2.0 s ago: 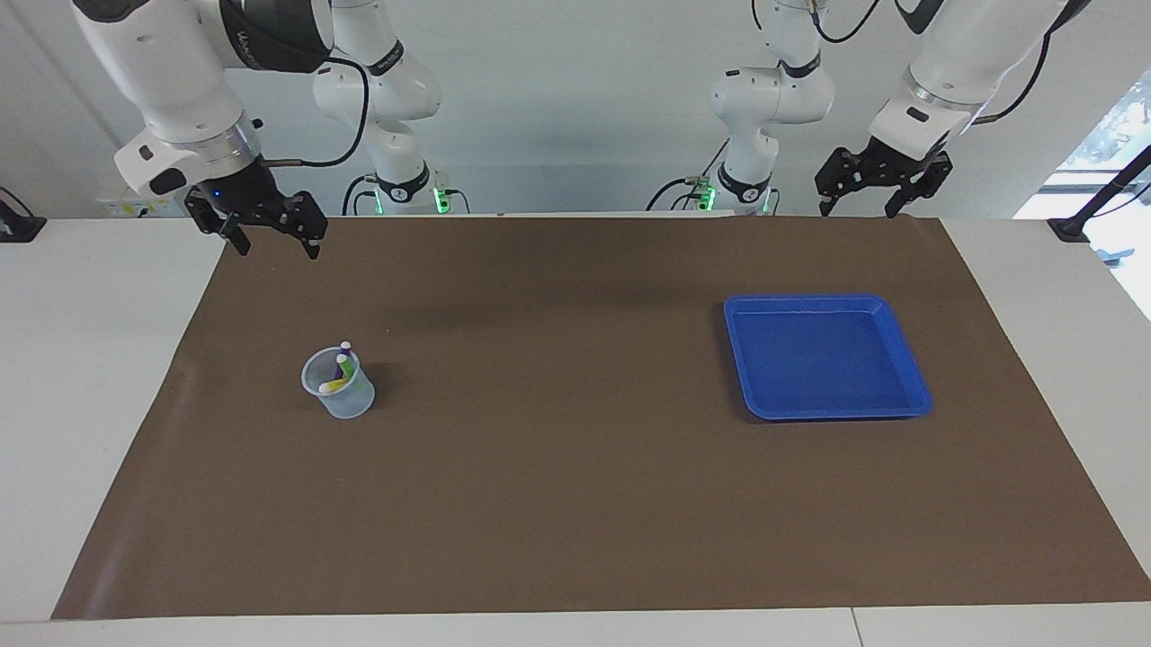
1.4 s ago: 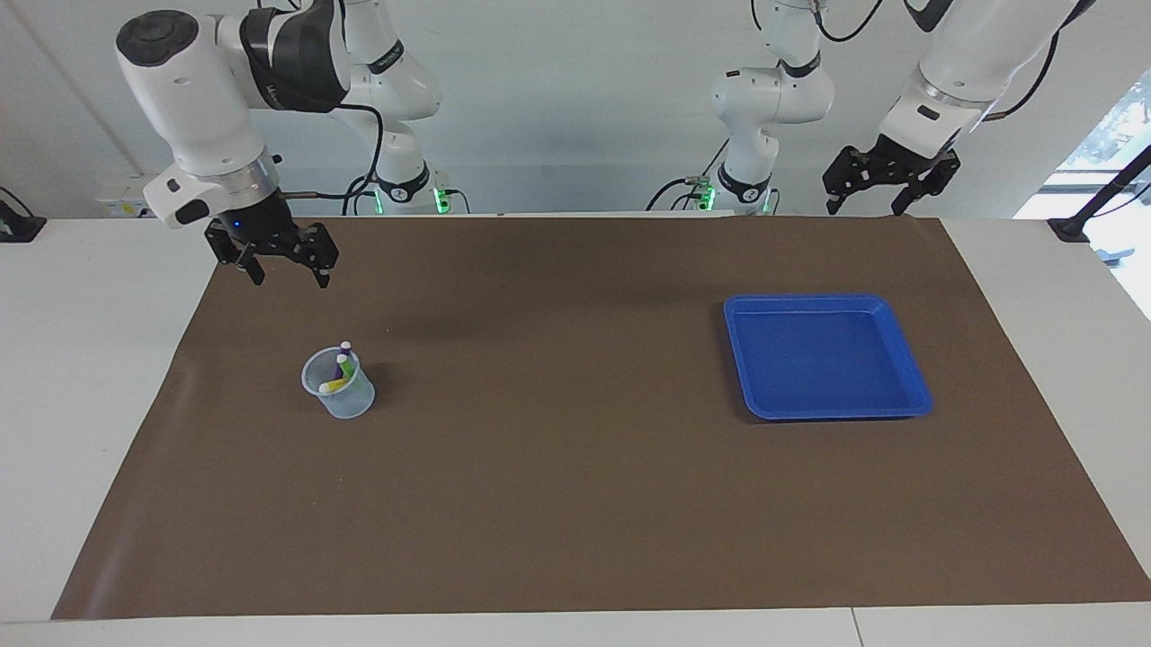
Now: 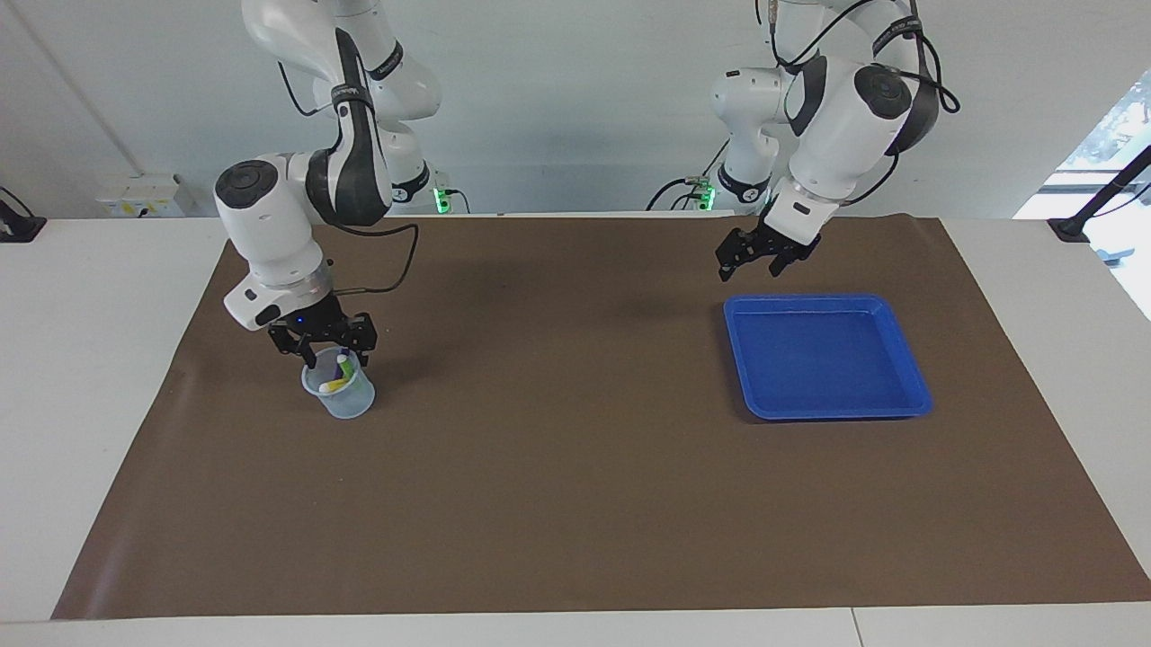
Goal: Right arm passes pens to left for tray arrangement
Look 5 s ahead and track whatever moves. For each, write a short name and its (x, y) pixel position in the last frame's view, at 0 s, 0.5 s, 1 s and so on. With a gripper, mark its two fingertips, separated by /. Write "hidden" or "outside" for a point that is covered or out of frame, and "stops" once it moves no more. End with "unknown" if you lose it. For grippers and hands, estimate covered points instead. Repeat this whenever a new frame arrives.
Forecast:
green pen: (349, 381) (349, 381) (349, 378) (331, 340) (373, 321) (495, 294) (596, 243) (635, 217) (650, 206) stops
robot's left gripper: (712, 283)/(756, 278) (689, 281)/(734, 277) (690, 281)/(735, 277) (706, 278)/(744, 271) (714, 265)/(741, 253) (704, 250)/(711, 228) (700, 241)/(686, 214) (675, 211)/(655, 185) stops
robot's right gripper: (319, 365)/(364, 362) (339, 367)/(358, 365) (340, 364)/(350, 363) (317, 323)/(329, 322) (354, 306)/(364, 304) (476, 275)/(482, 275) (570, 229)/(577, 230) (614, 203)/(621, 205) (627, 192)/(635, 194) stops

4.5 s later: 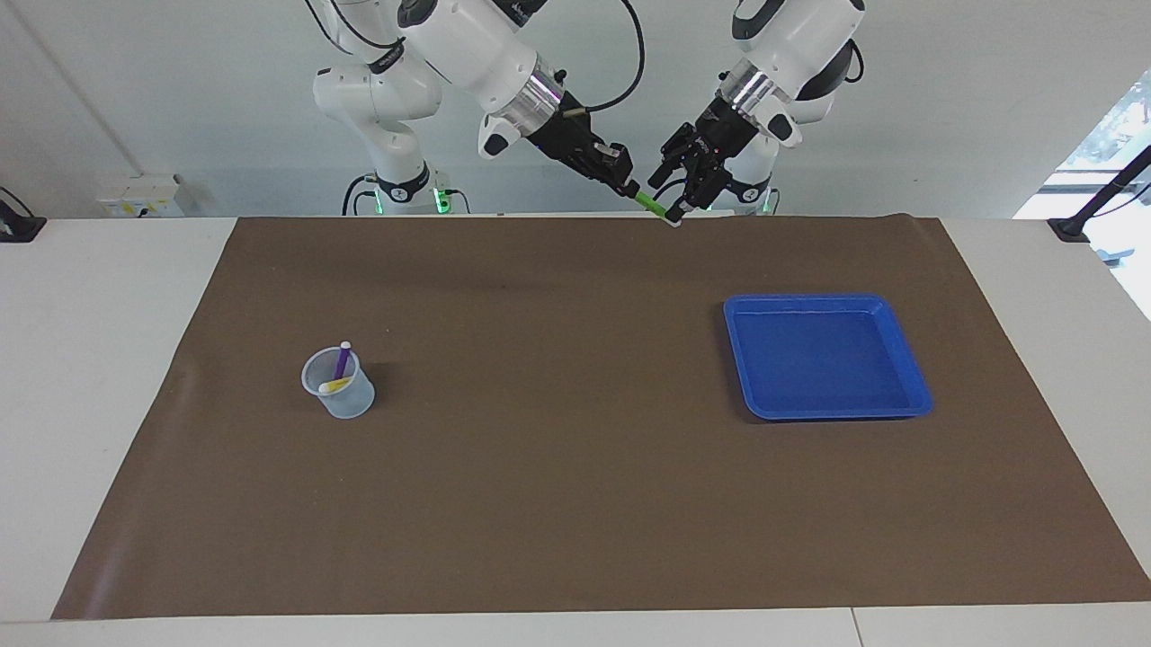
green pen: (651, 205) (653, 204) (656, 203) (666, 209) (678, 217) (690, 225) (732, 270) (781, 323) (797, 350) (798, 357) (798, 359)
robot's left gripper: (672, 219)/(654, 188) (673, 220)/(655, 192) (672, 223)/(655, 198) (664, 218)/(660, 212) (669, 221)/(664, 215) (697, 237)/(693, 231) (727, 282)/(730, 278) (788, 340)/(796, 339) (794, 373)/(803, 373) (790, 371)/(808, 371) (780, 367)/(825, 367)
robot's right gripper: (628, 191)/(635, 192) (628, 191)/(636, 192) (632, 188)/(639, 189) (633, 188)/(641, 189) (616, 197)/(635, 199) (520, 237)/(569, 242) (405, 280)/(462, 281) (312, 333)/(371, 331) (294, 380)/(346, 379) (305, 390)/(350, 387) (320, 391)/(334, 390)

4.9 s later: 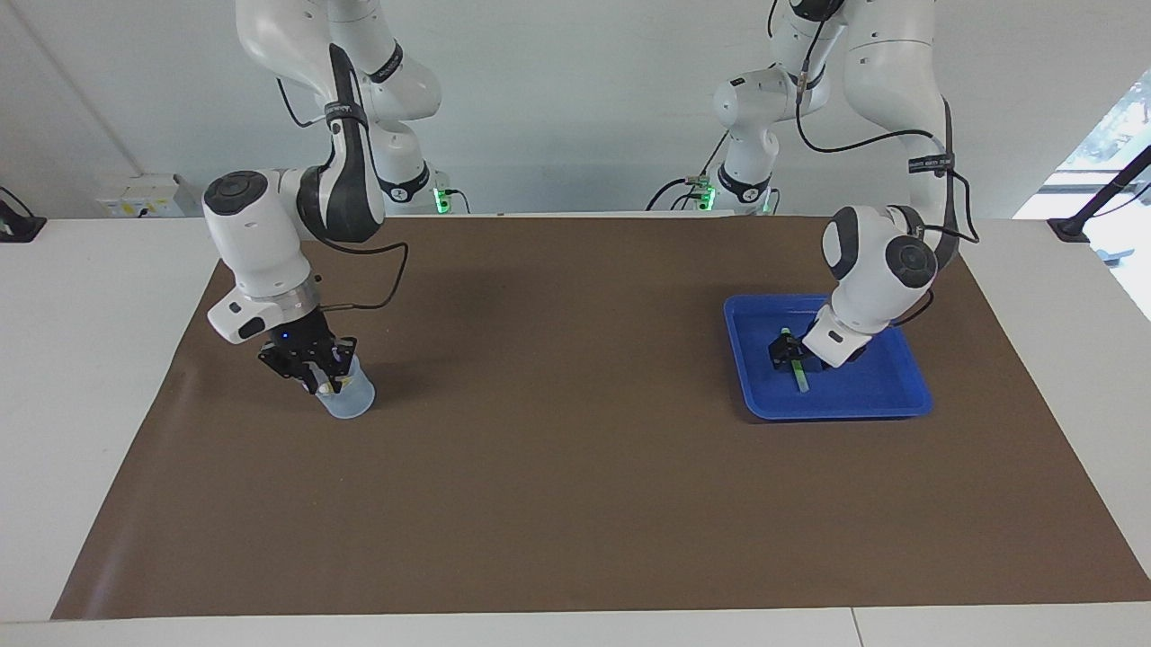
yellow pen: (338, 385) (338, 383) (328, 364) (365, 341) (438, 304) (566, 259) (636, 227) (663, 216) (674, 214) (687, 205) (689, 203)
robot's left gripper: (779, 367)/(824, 367) (787, 358)/(832, 357) (790, 310)/(833, 304) (777, 263)/(800, 243) (783, 246)/(786, 220) (787, 223)/(772, 192) (727, 208)/(706, 173) (686, 186)/(664, 156) (703, 198)/(674, 172) (701, 221)/(672, 193) (697, 224)/(677, 205)
robot's right gripper: (316, 391)/(339, 390) (321, 391)/(331, 390) (302, 370)/(313, 369) (288, 317)/(299, 317) (406, 302)/(414, 304) (527, 258)/(531, 262) (602, 221)/(607, 225) (626, 218)/(631, 222) (635, 215)/(640, 219) (649, 206)/(654, 209) (649, 206)/(654, 210)

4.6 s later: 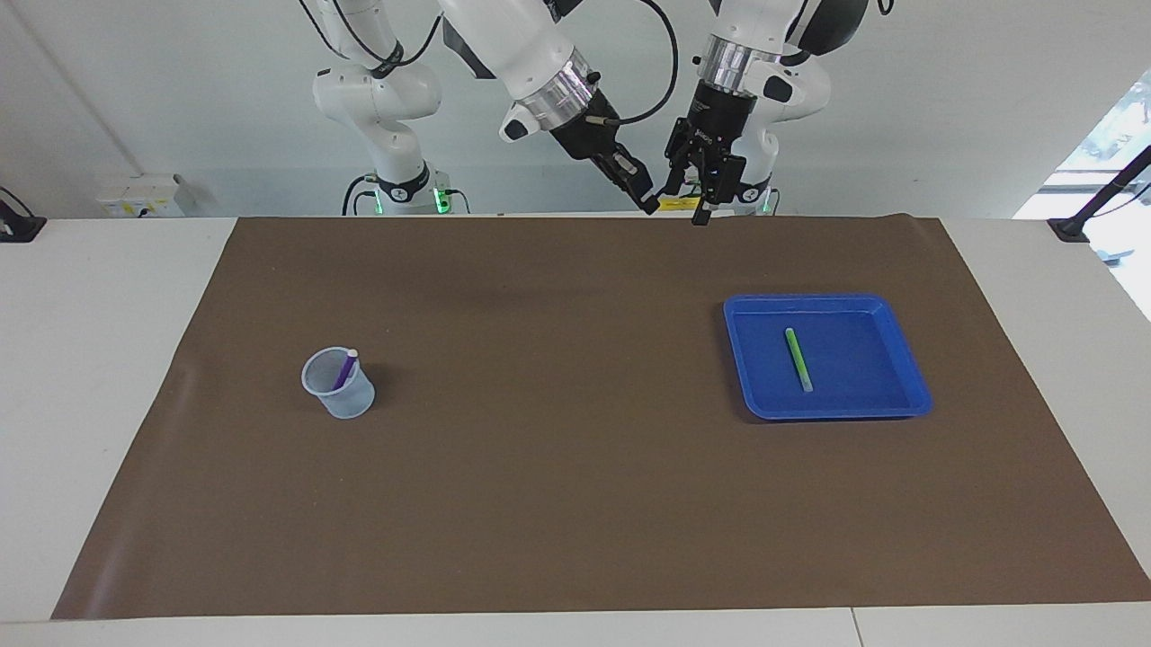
yellow pen: (689, 203) (689, 203) (689, 203) (690, 205) (690, 206) (730, 222) (784, 254) (825, 284) (839, 332) (839, 357) (839, 361)
robot's left gripper: (700, 223)/(672, 196) (696, 224)/(678, 207) (695, 219)/(679, 204) (690, 216)/(685, 211) (697, 218)/(691, 213) (734, 230)/(728, 225) (779, 262)/(778, 256) (824, 292)/(829, 289) (838, 341)/(846, 340) (834, 363)/(842, 362) (831, 363)/(854, 360)
robot's right gripper: (649, 206)/(654, 209) (649, 206)/(654, 210) (649, 206)/(654, 210) (649, 206)/(654, 210) (631, 212)/(648, 222) (525, 259)/(566, 275) (426, 302)/(480, 310) (354, 328)/(411, 332) (325, 348)/(380, 349) (323, 356)/(369, 355) (324, 359)/(363, 358)

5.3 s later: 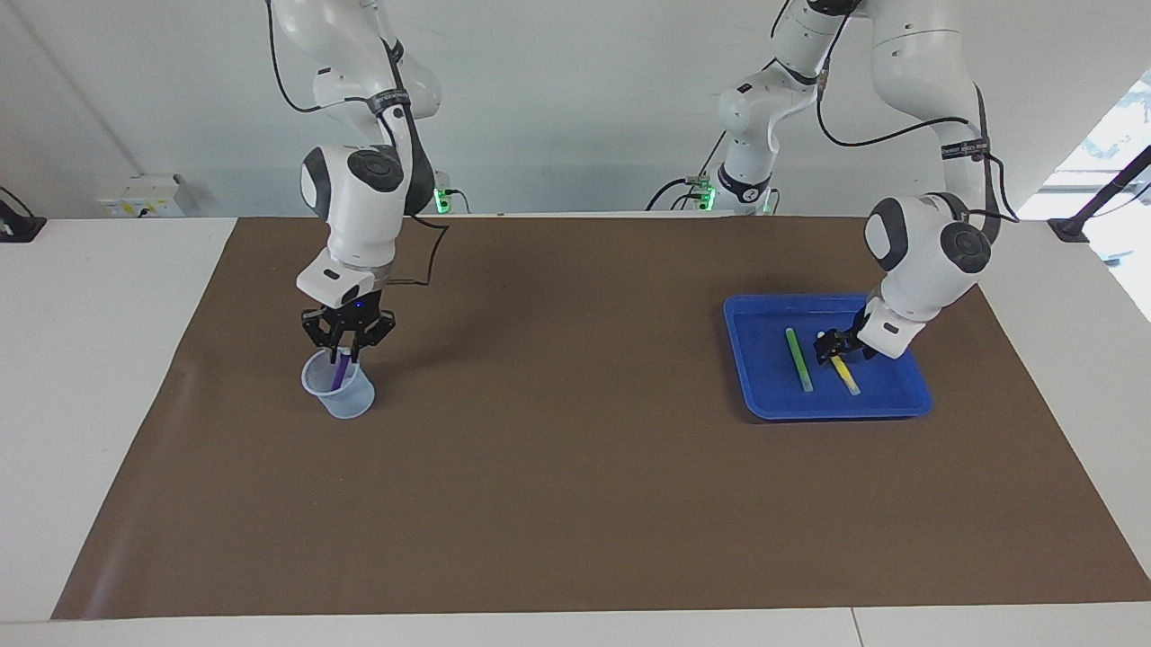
purple pen: (338, 377) (335, 377) (320, 360) (375, 307) (495, 274) (606, 232) (658, 199) (691, 179) (701, 174) stops
robot's left gripper: (824, 362)/(867, 356) (836, 350)/(881, 344) (834, 295)/(879, 288) (809, 250)/(841, 237) (788, 221)/(798, 203) (779, 205)/(778, 182) (754, 196)/(744, 167) (718, 174)/(702, 142) (716, 186)/(692, 156) (710, 188)/(694, 168) (714, 187)/(698, 169)
robot's right gripper: (331, 361)/(354, 360) (336, 362)/(347, 361) (314, 341)/(326, 341) (358, 284)/(369, 283) (473, 257)/(481, 255) (585, 212)/(591, 211) (642, 179)/(647, 179) (667, 163)/(672, 164) (672, 159)/(678, 160) stops

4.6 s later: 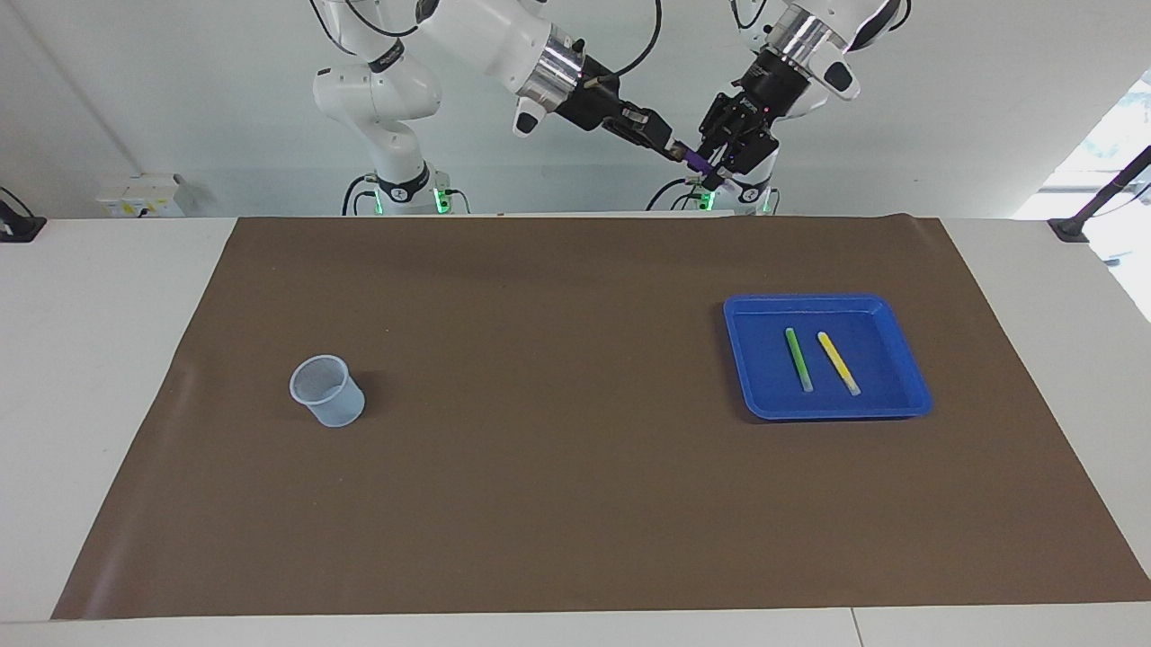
purple pen: (705, 167) (705, 167) (705, 167) (707, 169) (750, 190) (803, 240) (847, 303) (861, 334) (861, 347) stops
robot's left gripper: (709, 187)/(694, 170) (714, 187)/(699, 169) (708, 182)/(703, 176) (711, 182)/(706, 177) (764, 210)/(760, 205) (811, 268)/(813, 264) (843, 313)/(850, 310) (857, 348)/(865, 346) (860, 353)/(871, 351) (849, 355)/(891, 348) (843, 343)/(891, 338)
robot's right gripper: (678, 154)/(684, 155) (678, 154)/(684, 155) (678, 155)/(684, 156) (652, 168)/(677, 171) (551, 222)/(595, 228) (430, 273)/(482, 277) (313, 291)/(374, 293) (253, 271)/(318, 275) (245, 257)/(310, 262) (247, 253)/(312, 258) (257, 253)/(321, 256)

